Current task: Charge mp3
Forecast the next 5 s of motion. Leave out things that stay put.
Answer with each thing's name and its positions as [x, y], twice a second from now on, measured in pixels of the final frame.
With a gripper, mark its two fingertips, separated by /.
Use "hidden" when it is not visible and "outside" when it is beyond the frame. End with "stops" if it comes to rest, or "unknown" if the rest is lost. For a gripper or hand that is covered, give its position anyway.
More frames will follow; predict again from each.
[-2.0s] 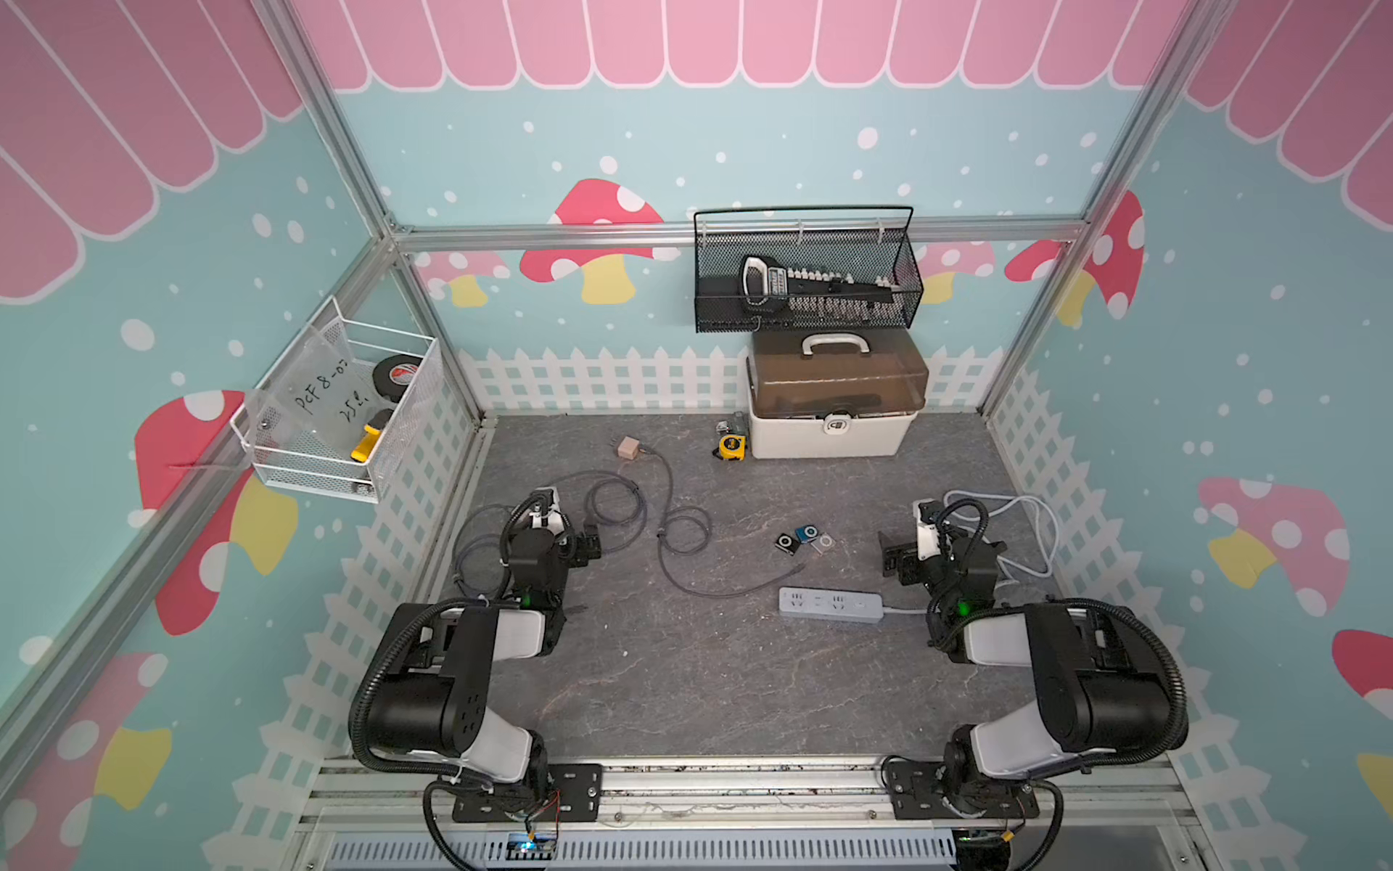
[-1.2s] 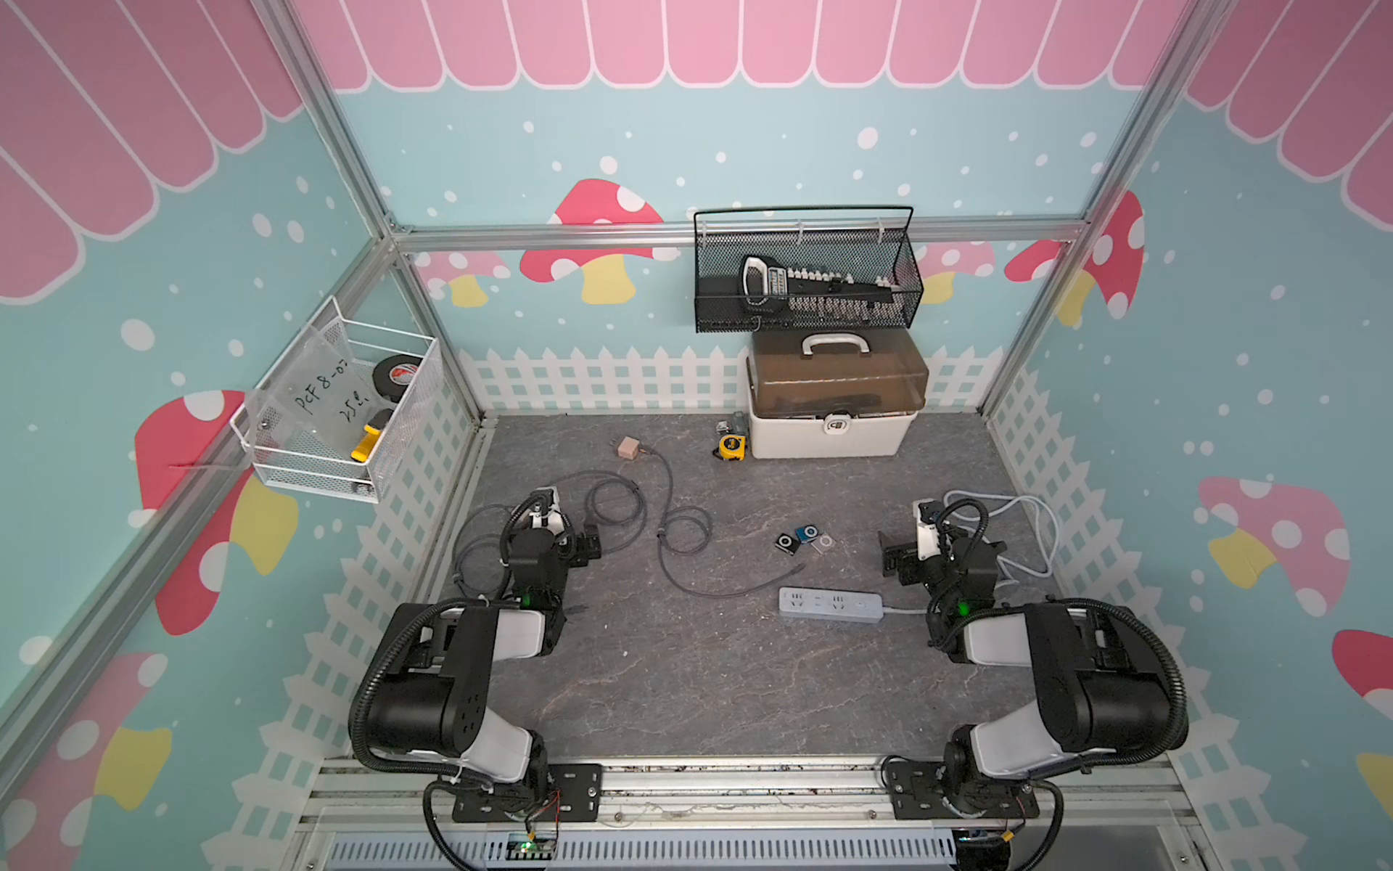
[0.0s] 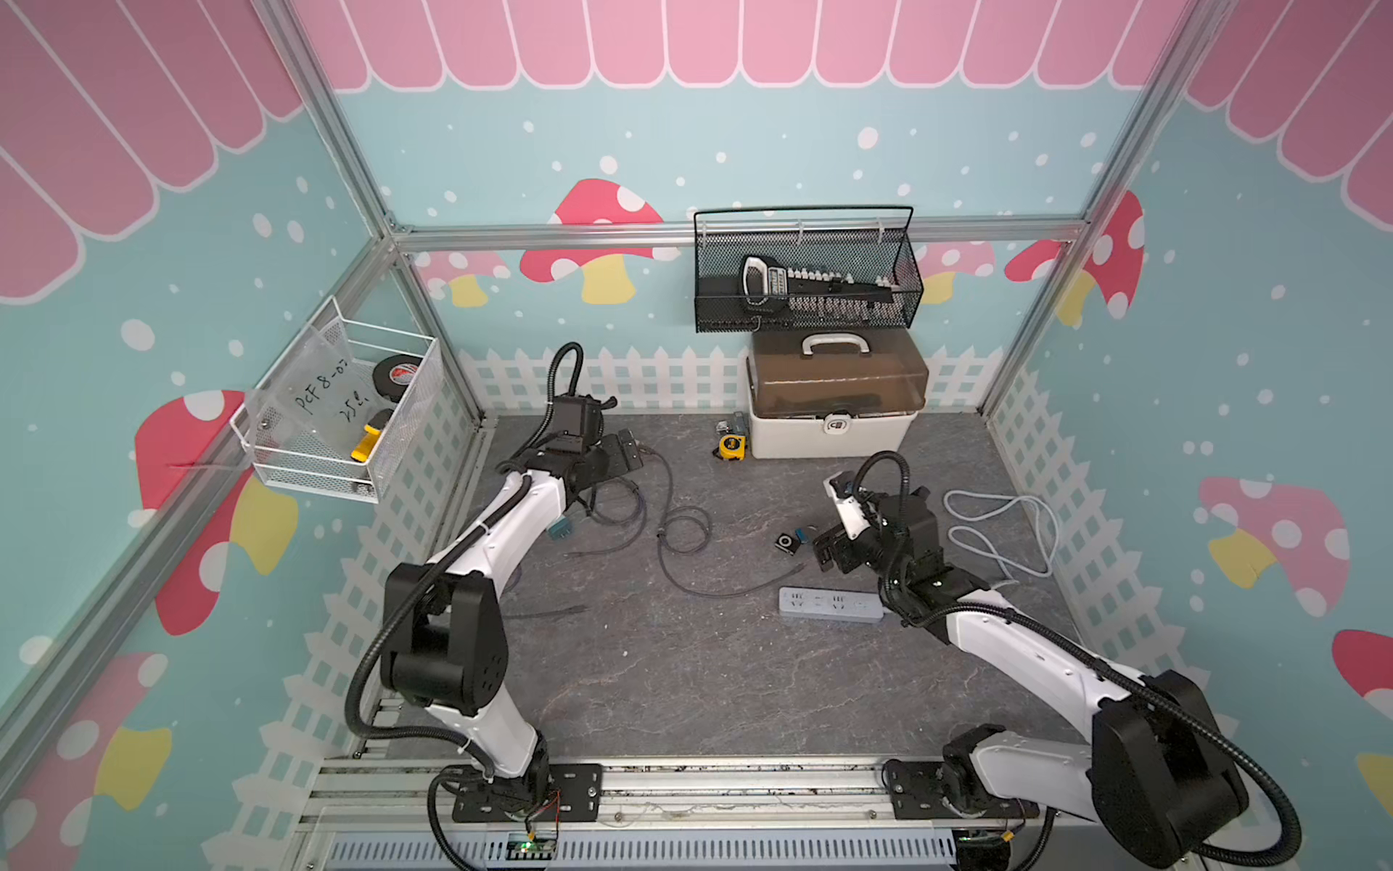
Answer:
pink charger plug: [629, 449] [629, 449] [629, 449] [629, 449] hidden [629, 468] [634, 466] [650, 447] [669, 422] [684, 403] [686, 404]
robot's left gripper: [583, 466]/[632, 448] [608, 461]/[637, 432] [605, 456]/[624, 426] [611, 458]/[627, 430] [611, 459]/[626, 438] [610, 472]/[624, 454] [617, 468]/[626, 454] [630, 433]/[637, 418] [652, 393]/[660, 377] [677, 410]/[685, 393] [678, 405]/[686, 388]
robot's right gripper: [804, 526]/[850, 503] [745, 530]/[784, 499] [724, 543]/[756, 508] [721, 532]/[751, 500] [724, 527]/[754, 497] [724, 532]/[753, 503] [716, 515]/[743, 489] [709, 486]/[734, 457] [694, 428]/[718, 393] [684, 432]/[707, 402] [686, 420]/[706, 393]

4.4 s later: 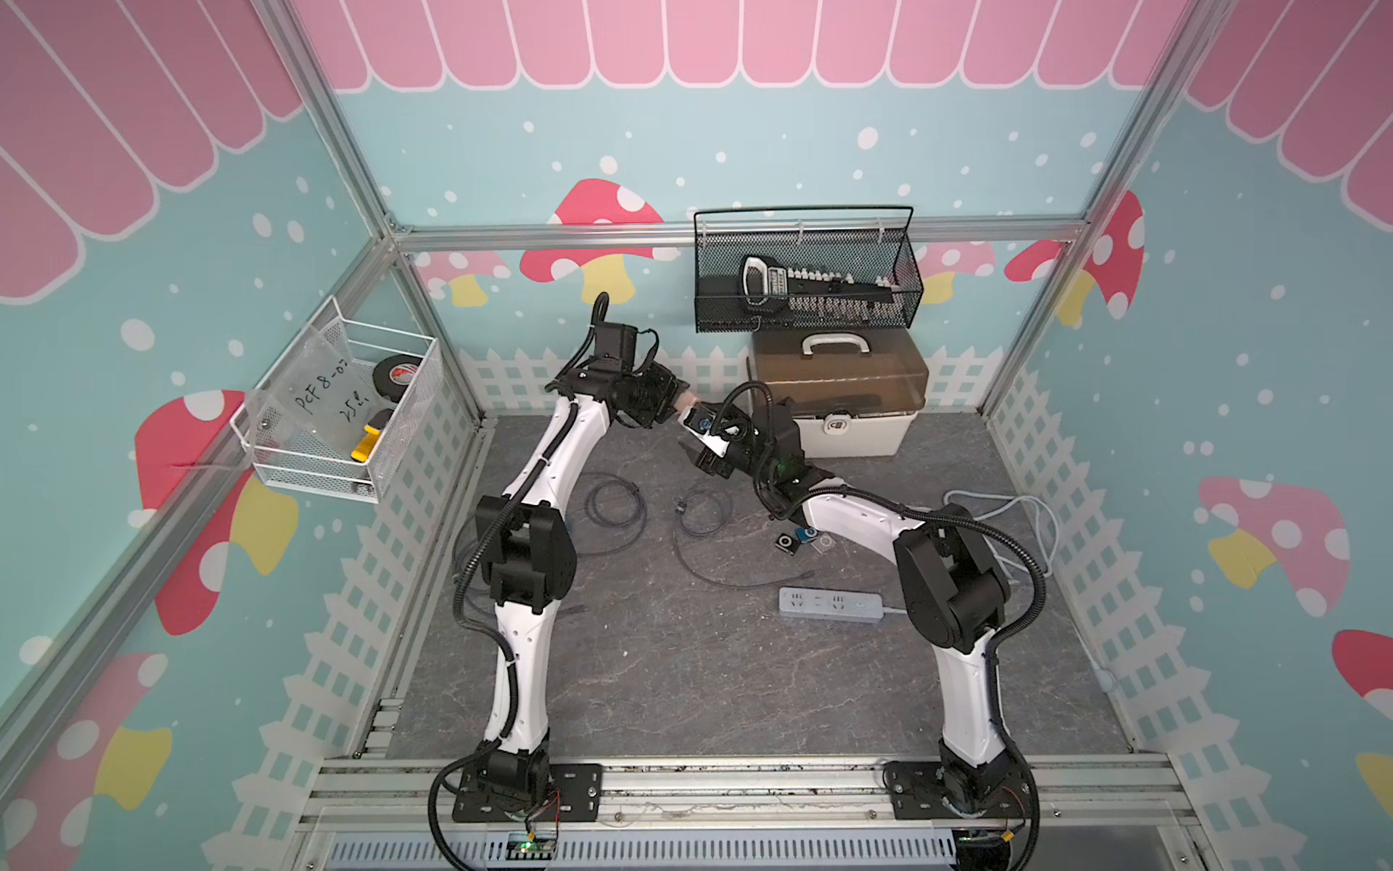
pink charger plug: [683, 403] [686, 404] [688, 404] [693, 403] [707, 394] [722, 385] [723, 378] [723, 378] [728, 372] [737, 375] [763, 395]
grey charging cable: [712, 523] [714, 522] [716, 521] [721, 518] [733, 506] [746, 494] [752, 487] stops
robot's left gripper: [677, 404]/[685, 388] [679, 406]/[687, 389] [685, 407]/[692, 390] [686, 408]/[694, 391] [675, 409]/[696, 371] [614, 401]/[648, 379] [679, 484]/[709, 487] [728, 482]/[757, 491] [728, 463]/[756, 469] [740, 463]/[759, 468] [737, 455]/[747, 460]
robot's right gripper: [682, 439]/[704, 408] [686, 419]/[706, 393] [689, 419]/[705, 397] [693, 416]/[704, 401] [698, 408]/[710, 394] [723, 384]/[737, 369] [727, 375]/[741, 360] [725, 386]/[738, 372] [735, 373]/[749, 358] [735, 380]/[749, 366] [766, 400]/[781, 385]

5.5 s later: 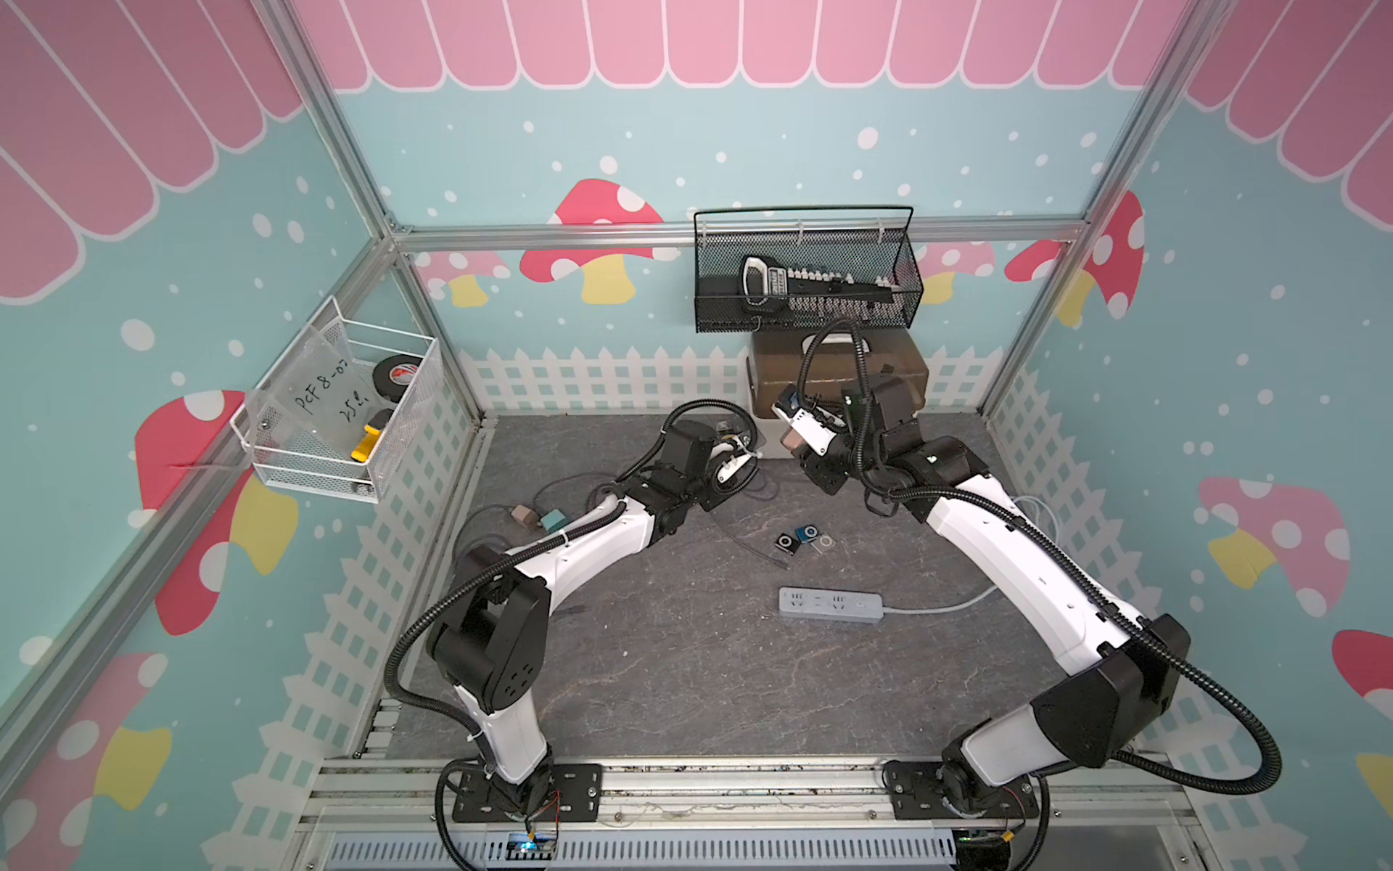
pink charger plug: [792, 440] [802, 479] [808, 520] [810, 564] [821, 586] stops
grey charging cable: [762, 499] [766, 535] [773, 573] [784, 612] [786, 620] [787, 619] [792, 631] stops
robot's left gripper: [724, 455]/[730, 465] [725, 470]/[728, 483] [730, 542]/[732, 559] [740, 597]/[742, 620] [731, 597]/[737, 632] [700, 553]/[721, 597] [680, 534]/[710, 572] [683, 533]/[712, 571] [677, 527]/[708, 564] [673, 521]/[706, 556] [672, 516]/[705, 551]
robot's right gripper: [795, 450]/[810, 436] [807, 475]/[823, 460] [808, 536]/[822, 523] [813, 581]/[824, 566] [818, 596]/[826, 580] [825, 608]/[832, 593] [829, 601]/[833, 584] [832, 602]/[834, 585] [828, 602]/[830, 585] stops

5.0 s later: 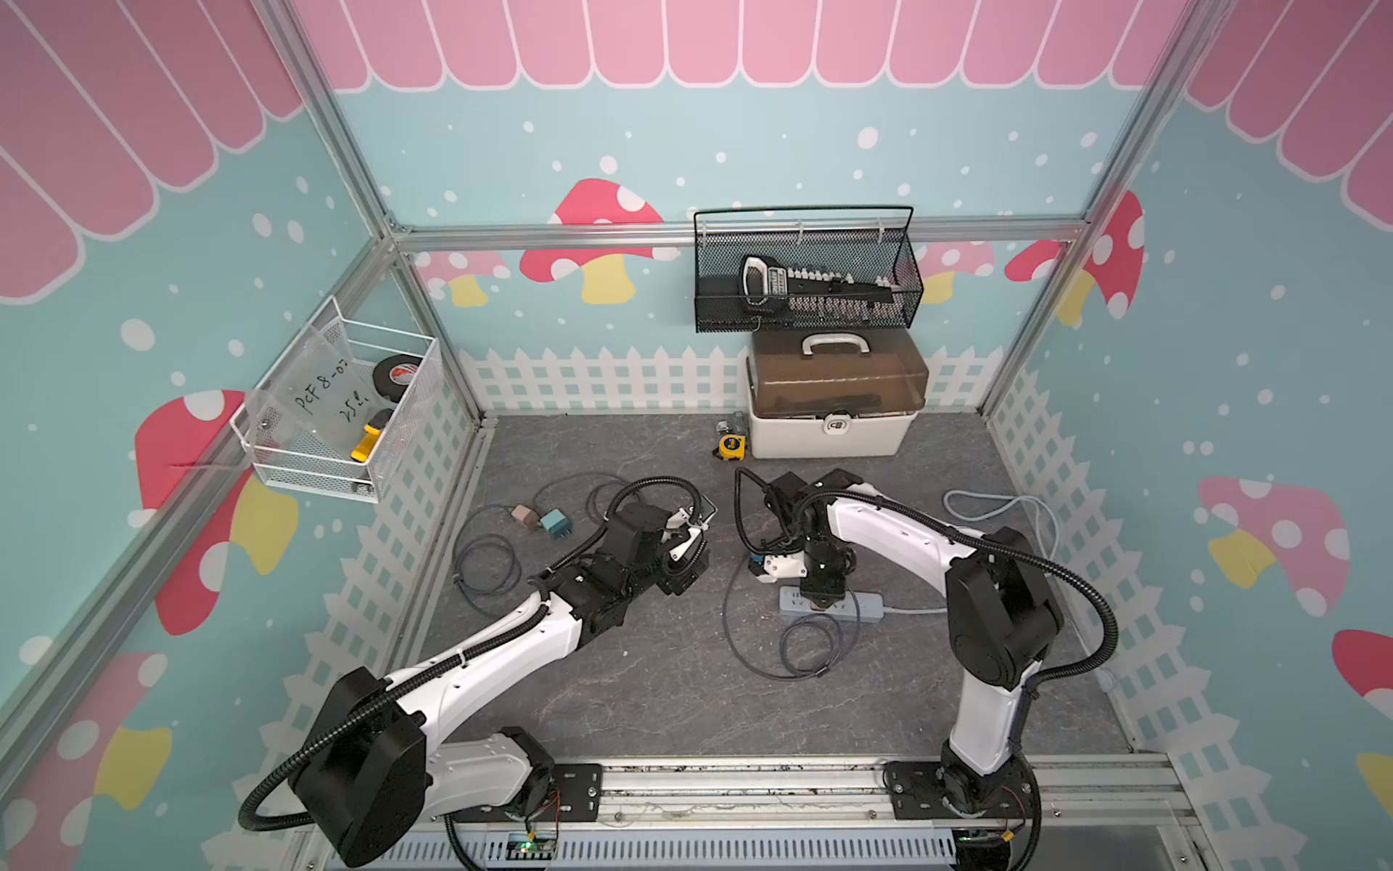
pink charger plug: [823, 592] [823, 592] [818, 592] [801, 587] [786, 581] stops
grey power strip: [831, 603] [831, 603] [829, 603] [814, 598] [798, 591] stops
robot's left gripper: [672, 517]/[705, 551] [672, 515]/[706, 550] [668, 510]/[703, 544] [625, 494]/[667, 517] [622, 494]/[664, 510] [644, 519]/[680, 527] [706, 548]/[734, 557] [725, 557]/[746, 565] [730, 555]/[739, 559] [734, 549]/[743, 552] [724, 547]/[727, 547]
robot's right gripper: [822, 605]/[825, 588] [822, 608]/[825, 591] [818, 602]/[822, 586] [797, 594]/[800, 578] [774, 584]/[782, 562] [770, 553]/[785, 521] [816, 525]/[838, 499] [827, 525]/[850, 501] [828, 522]/[850, 501] [828, 527]/[849, 509] [828, 534]/[845, 519]

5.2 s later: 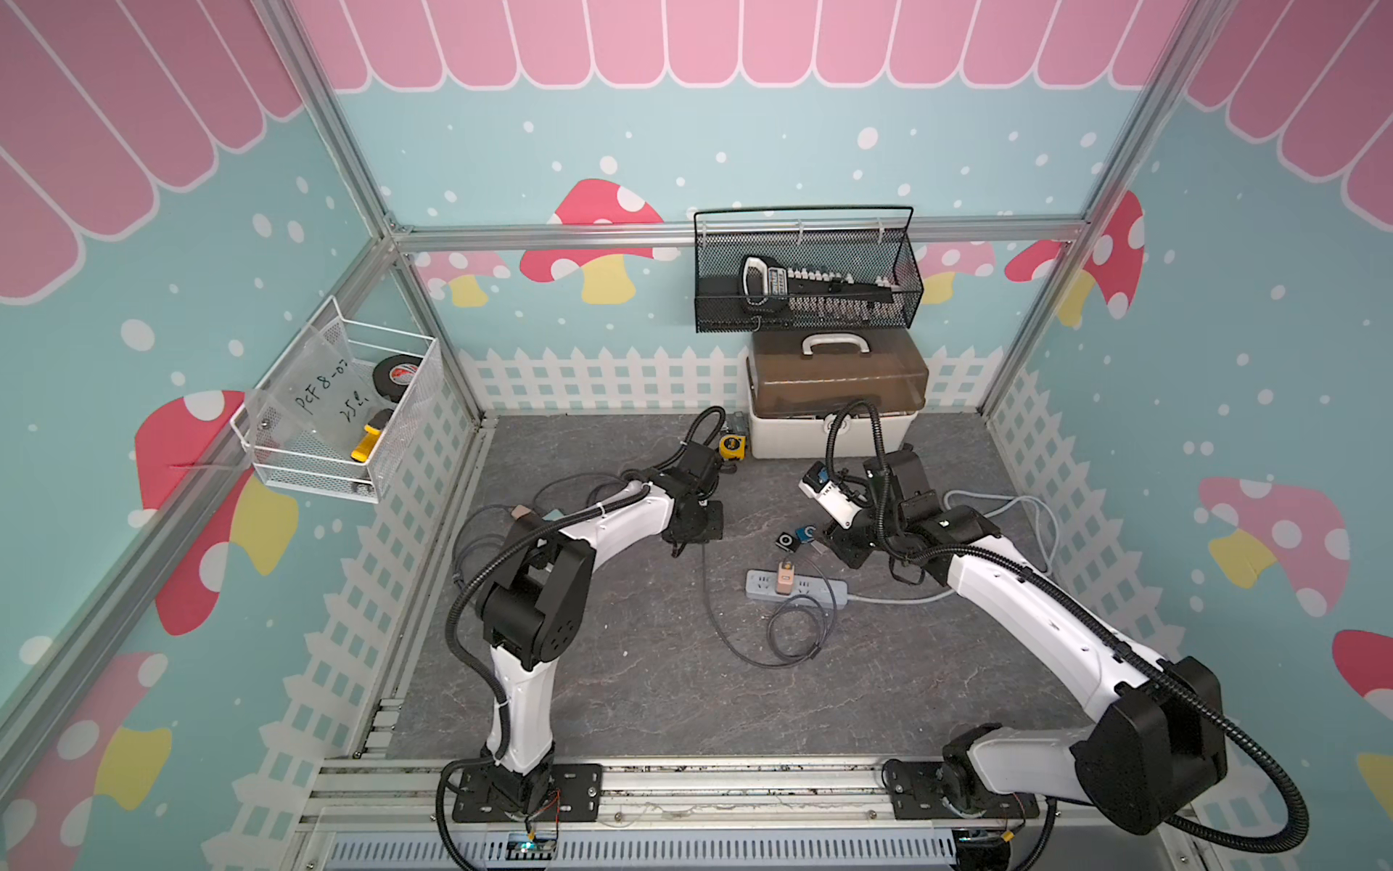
robot's left gripper: [705, 532]/[707, 532] [701, 505]/[702, 504] [715, 493]/[717, 491] [720, 481]/[722, 479] [719, 480]/[721, 478] [701, 469]/[720, 451] [682, 458]/[704, 452] [726, 484]/[742, 480] [750, 479]/[760, 474] [764, 472]/[769, 468] [768, 469]/[768, 469]
robot's right gripper: [814, 533]/[830, 518] [763, 529]/[776, 513] [723, 516]/[739, 500] [720, 510]/[735, 498] [724, 498]/[727, 496] [735, 496]/[735, 496] [755, 497]/[755, 497] [761, 489]/[761, 489] stops

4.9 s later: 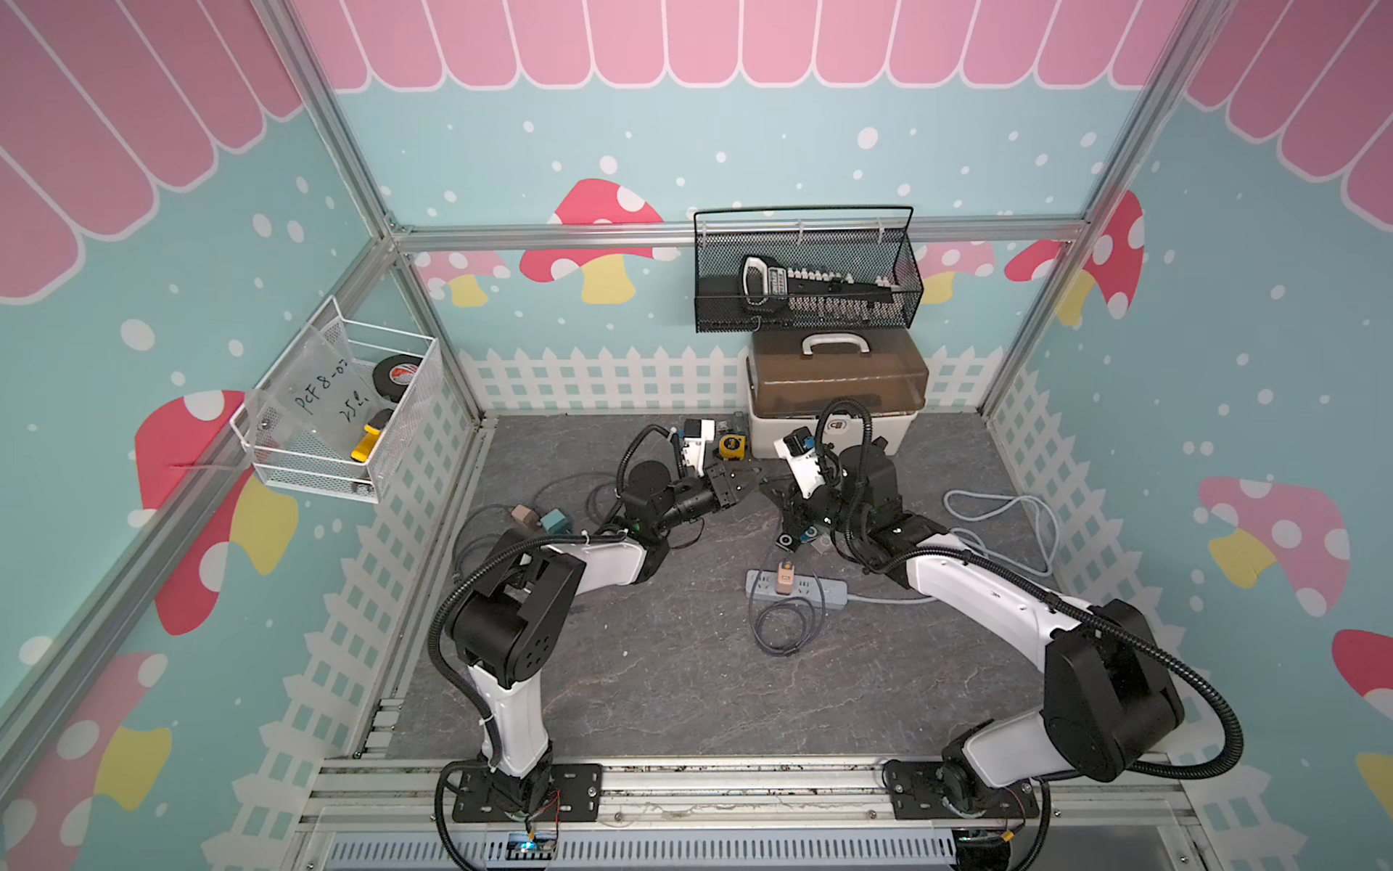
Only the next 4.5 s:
robot's left gripper: [768, 468]/[768, 468] [764, 462]/[765, 462] [764, 463]/[773, 461] [763, 469]/[774, 469] [774, 471]/[776, 471] [775, 478]/[776, 478] [771, 486]/[772, 487] [778, 503]/[779, 504] stops
robot's right gripper: [761, 486]/[761, 486] [757, 496]/[766, 490] [757, 491]/[757, 491] [757, 489]/[757, 489] [756, 490]/[756, 490] [768, 499]/[784, 489] [796, 477]/[811, 466] [775, 485]/[784, 477] [776, 489]/[779, 485] [775, 492]/[776, 491]

